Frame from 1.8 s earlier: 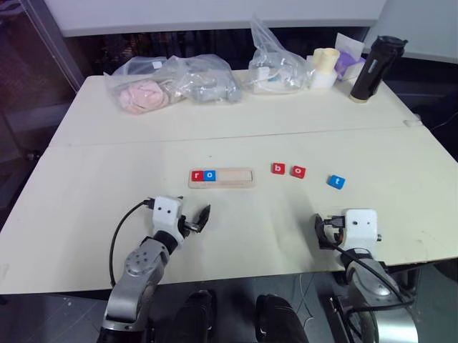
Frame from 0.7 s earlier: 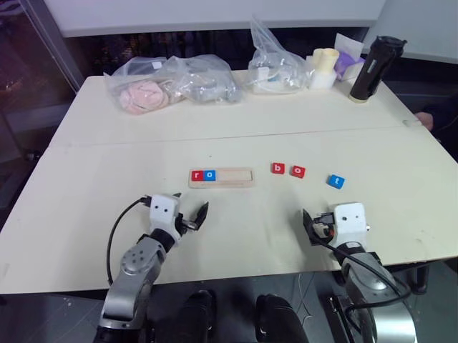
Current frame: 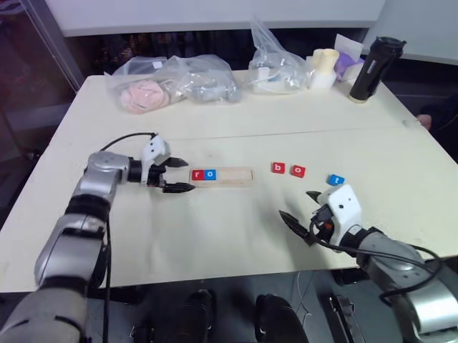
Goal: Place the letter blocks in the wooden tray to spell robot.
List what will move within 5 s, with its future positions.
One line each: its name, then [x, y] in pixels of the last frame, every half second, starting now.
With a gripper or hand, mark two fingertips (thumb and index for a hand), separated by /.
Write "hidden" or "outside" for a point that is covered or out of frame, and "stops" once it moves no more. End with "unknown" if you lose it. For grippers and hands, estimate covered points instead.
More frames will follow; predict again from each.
wooden tray: [222, 177] [222, 177] [223, 177] [223, 177] [223, 177] [232, 188] [240, 199] [251, 205] [259, 213] [263, 219] [265, 220]
red letter r block: [198, 175] [198, 174] [198, 174] [198, 174] [200, 174] [207, 182] [215, 191] [225, 202] [232, 212] [235, 217] [236, 218]
blue letter o block: [210, 175] [210, 174] [210, 174] [211, 174] [212, 174] [219, 184] [228, 193] [238, 202] [245, 211] [248, 216] [250, 217]
blue letter t block: [336, 182] [336, 181] [336, 181] [337, 182] [335, 182] [340, 184] [344, 186] stops
left gripper: [189, 164]/[195, 187] [192, 167]/[198, 191] [193, 164]/[198, 188] [197, 165]/[202, 188] [198, 166]/[203, 186] [206, 174]/[208, 196] [216, 182]/[216, 205] [226, 193]/[229, 216] [234, 204]/[238, 227] [238, 208]/[241, 232] [239, 208]/[243, 236]
right gripper: [279, 210]/[306, 192] [270, 227]/[293, 202] [270, 227]/[295, 203] [273, 236]/[297, 211] [276, 240]/[301, 214] [271, 235]/[295, 209] [263, 230]/[286, 204] [262, 229]/[286, 203] [262, 231]/[286, 205] stops
human hand: [418, 117]/[426, 129] [416, 116]/[424, 129] [417, 118]/[425, 129] [416, 116]/[425, 129] [413, 119]/[422, 131] [418, 121]/[428, 134] [423, 124]/[433, 136] stops

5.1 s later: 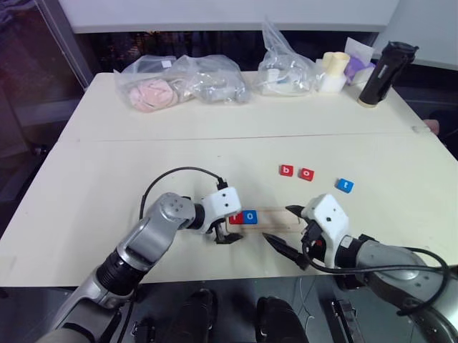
wooden tray: [265, 220] [259, 218] [255, 218] [253, 215] [250, 215] [251, 215] stops
red letter r block: [236, 218] [230, 220] [228, 219] stops
blue letter o block: [250, 217] [245, 218] [242, 217] [240, 214] [237, 214] [237, 214] stops
red letter b block: [286, 171] [281, 169] [278, 167] [275, 166] [273, 166] [292, 185] [312, 205] [317, 208] [317, 210] [318, 212] [296, 211]
red letter o block: [306, 174] [301, 173] [298, 170] hidden hidden hidden [293, 168] [294, 168] stops
blue letter t block: [345, 186] [339, 184] hidden hidden hidden hidden [329, 177] [330, 177] [331, 177] [333, 178] hidden
left gripper: [240, 208]/[243, 237] [213, 212]/[219, 243] [197, 177]/[206, 205] [200, 171]/[211, 199] [198, 169]/[211, 196] [205, 175]/[216, 204] [213, 182]/[220, 212] [213, 185]/[220, 217] [212, 189]/[219, 222] [211, 193]/[218, 227] [210, 195]/[217, 229]
right gripper: [262, 233]/[285, 207] [263, 227]/[283, 200] [271, 167]/[292, 156] [260, 167]/[282, 156] [264, 165]/[279, 161] [282, 184]/[299, 181] [300, 202]/[319, 200] [306, 209]/[321, 202] [308, 217]/[318, 200] [311, 225]/[315, 199] [291, 219]/[292, 202]
human hand: [424, 121]/[434, 134] [419, 118]/[429, 130] [415, 111]/[425, 124] [413, 113]/[422, 124] [408, 110]/[417, 122] [408, 110]/[417, 122] [409, 111]/[417, 122] [407, 109]/[418, 122] [410, 110]/[420, 123] [412, 111]/[421, 124] [414, 113]/[423, 125]

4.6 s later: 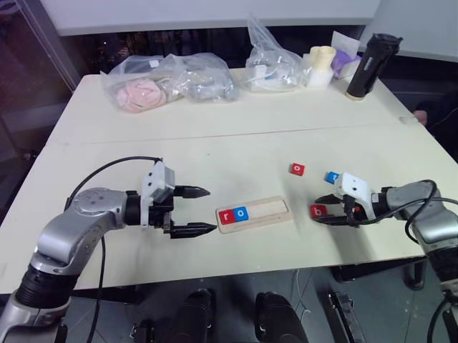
red letter b block: [318, 212] [290, 211] [262, 211] [256, 210] [255, 210] stops
red letter o block: [297, 169] [297, 169] [298, 169] [298, 169] [298, 169] [298, 169] [294, 168] [301, 176] [309, 185] [309, 205] [312, 207]
right gripper: [312, 219]/[315, 202] [286, 219]/[286, 202] [261, 218]/[258, 203] [255, 215]/[251, 197] [255, 214]/[252, 188] [260, 184]/[263, 155] [280, 165]/[302, 159] [288, 175]/[308, 170] [301, 188]/[317, 183] [302, 209]/[317, 201] [298, 210]/[311, 184]

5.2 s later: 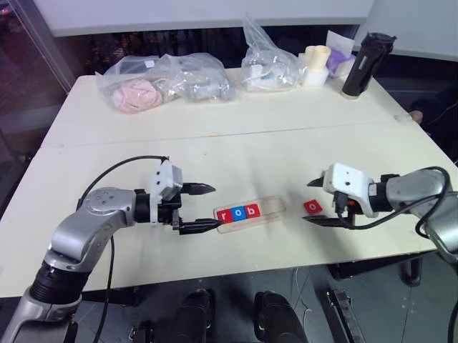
red letter o block: [313, 207] [305, 204] [298, 202] [285, 199] [277, 202] [269, 205] [266, 207] stops
right gripper: [301, 217]/[307, 185] [299, 214]/[302, 188] [297, 210]/[296, 191] [288, 207]/[284, 192] [280, 210]/[276, 195] [272, 213]/[269, 198] [268, 209]/[267, 191] [269, 197]/[270, 172] [280, 189]/[285, 162] [295, 185]/[306, 166] [311, 181]/[327, 170]

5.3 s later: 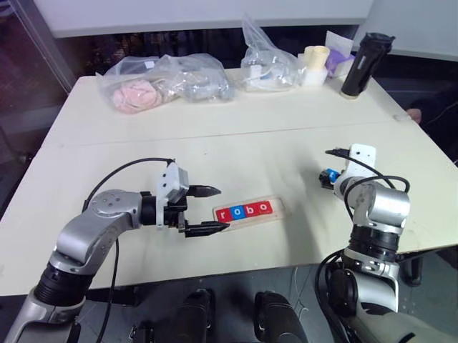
blue letter t block: [332, 176] [330, 184] [311, 197] [304, 203] [305, 203] [306, 204] [303, 205] [292, 207] [285, 206] [282, 205] [281, 204]
left gripper: [221, 192]/[230, 225] [219, 195]/[228, 227] [218, 197]/[225, 231] [218, 198]/[224, 232] [218, 196]/[225, 230] stops
right gripper: [320, 178]/[339, 172] [320, 187]/[337, 182] [304, 201]/[318, 192] [294, 213]/[305, 191] [304, 220]/[310, 189] [305, 220]/[304, 192] [302, 214]/[299, 196] [291, 215]/[287, 199] [285, 214]/[281, 198] [282, 213]/[278, 197] [280, 212]/[276, 197]

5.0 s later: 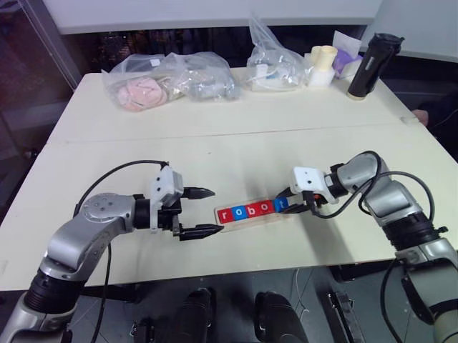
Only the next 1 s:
right gripper: [280, 212]/[276, 197] [279, 214]/[274, 191] [278, 217]/[273, 186]

